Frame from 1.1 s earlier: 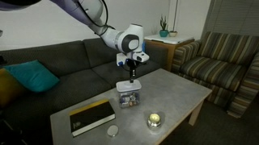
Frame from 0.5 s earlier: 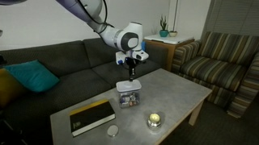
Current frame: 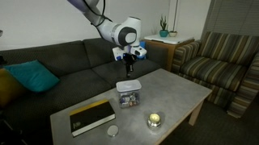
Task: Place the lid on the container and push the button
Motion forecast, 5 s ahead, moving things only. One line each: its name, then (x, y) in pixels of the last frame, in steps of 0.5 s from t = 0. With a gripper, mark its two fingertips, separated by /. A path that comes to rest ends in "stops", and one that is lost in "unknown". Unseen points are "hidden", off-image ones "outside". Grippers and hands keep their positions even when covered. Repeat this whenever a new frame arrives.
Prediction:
gripper: (129, 78)/(129, 78) (126, 85)/(126, 85) (129, 85)/(129, 85) (132, 83)/(132, 83) (135, 83)/(135, 83) (135, 83)/(135, 82) (134, 81)/(134, 81) (133, 84)/(133, 84) (133, 84)/(133, 84) (133, 84)/(133, 84) (133, 80)/(133, 80)

